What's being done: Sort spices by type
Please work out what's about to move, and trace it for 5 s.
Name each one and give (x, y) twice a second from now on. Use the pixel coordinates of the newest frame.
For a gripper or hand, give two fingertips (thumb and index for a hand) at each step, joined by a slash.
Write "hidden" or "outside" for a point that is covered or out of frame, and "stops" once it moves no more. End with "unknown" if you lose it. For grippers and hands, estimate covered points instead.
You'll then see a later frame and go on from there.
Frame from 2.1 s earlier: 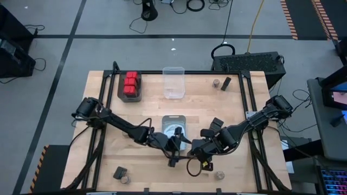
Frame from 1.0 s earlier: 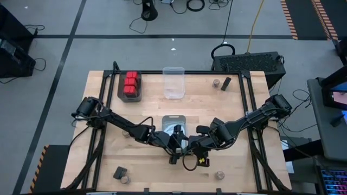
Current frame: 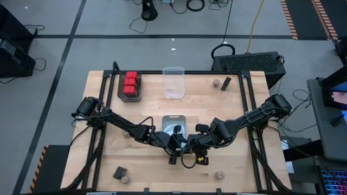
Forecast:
black rectangular spice container: (187, 150) (187, 150) (192, 151) (188, 141) (180, 108) (176, 87) (174, 74) (174, 70) (172, 71) stops
robot's left gripper: (192, 144)/(191, 152) (192, 145)/(191, 152) (193, 148)/(192, 154) (188, 136)/(187, 143) (179, 104)/(179, 111) (172, 73)/(172, 79) (173, 65)/(173, 70) (175, 66)/(176, 71) (172, 66)/(172, 70) stops
robot's right gripper: (194, 150)/(194, 146) (193, 151)/(194, 143) (201, 150)/(201, 140) (205, 139)/(206, 128) (202, 138)/(203, 127) (196, 140)/(196, 129) (194, 130)/(195, 120) (194, 123)/(196, 113) stops

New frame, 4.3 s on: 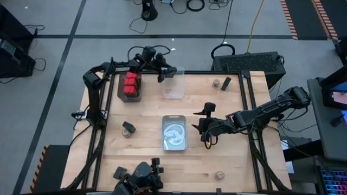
robot's left gripper: (171, 68)/(172, 72) (171, 67)/(172, 72) (170, 65)/(172, 71) (174, 63)/(175, 69) (178, 70)/(178, 77) (182, 90)/(181, 97) (182, 118)/(179, 125) (181, 133)/(178, 141) (180, 134)/(178, 142) (170, 120)/(169, 129) (167, 124)/(166, 132)

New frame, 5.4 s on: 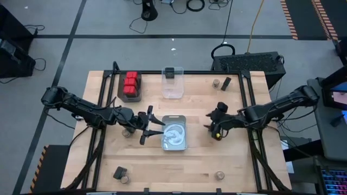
black rectangular spice container: (215, 126) (215, 126) (215, 126) (215, 126) (215, 126) (215, 126) (215, 126) (215, 124) (214, 118) (206, 117) (204, 120)
robot's left gripper: (166, 126)/(164, 133) (165, 128)/(163, 136) (165, 128)/(163, 136) (165, 128)/(163, 136) (165, 128)/(163, 136) (165, 128)/(163, 136) (165, 128)/(163, 136) (165, 128)/(163, 136) (166, 125)/(164, 134) (184, 119)/(183, 128) (198, 117)/(197, 126)
robot's right gripper: (204, 125)/(206, 117) (211, 135)/(213, 126) (217, 131)/(220, 122) (221, 125)/(225, 117) (220, 125)/(224, 118) (218, 127)/(222, 119) (220, 125)/(222, 121) (220, 126)/(221, 122) (217, 120)/(218, 116) (208, 119)/(209, 116) (208, 122)/(209, 118)

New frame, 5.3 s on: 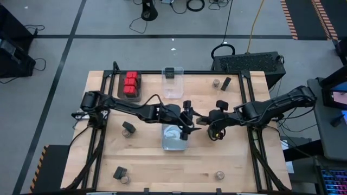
black rectangular spice container: (203, 121) (202, 121) (202, 122) (202, 122) (201, 122) (200, 115) (189, 98) (178, 80) (174, 75) (173, 75) (171, 75)
robot's left gripper: (203, 116)/(202, 128) (204, 114)/(203, 127) (203, 114)/(202, 128) (203, 116)/(202, 126) (203, 118)/(202, 123) (201, 112)/(201, 117) (187, 82)/(186, 87) (177, 70)/(177, 74) (175, 71)/(176, 75) (174, 71)/(175, 75) (172, 70)/(173, 75)

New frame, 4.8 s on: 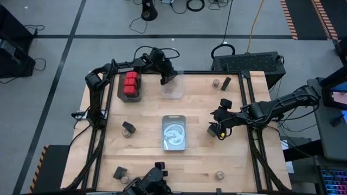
human hand: outside (151, 185)/(150, 175) (152, 185)/(151, 175) (153, 184)/(153, 174) (154, 185)/(155, 175) (153, 185)/(154, 175) (153, 185)/(153, 175) (153, 185)/(155, 174) (153, 185)/(153, 172) (154, 187)/(154, 173) (155, 193)/(156, 181)

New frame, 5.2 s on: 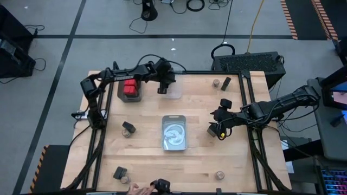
robot's left gripper: (171, 76)/(170, 83) (169, 83)/(169, 83) (167, 83)/(167, 84) (165, 81)/(165, 81) (166, 77)/(166, 78) (170, 81)/(170, 81) (168, 87)/(167, 88) (140, 112)/(140, 113) (132, 114)/(131, 115) (127, 115)/(126, 122) (129, 117)/(127, 125)
robot's right gripper: (209, 122)/(211, 114) (209, 122)/(211, 114) (209, 122)/(211, 114) (209, 122)/(211, 114) (209, 122)/(211, 114) (209, 122)/(211, 114) (209, 122)/(211, 115) (203, 124)/(204, 116) (198, 128)/(199, 120) stops

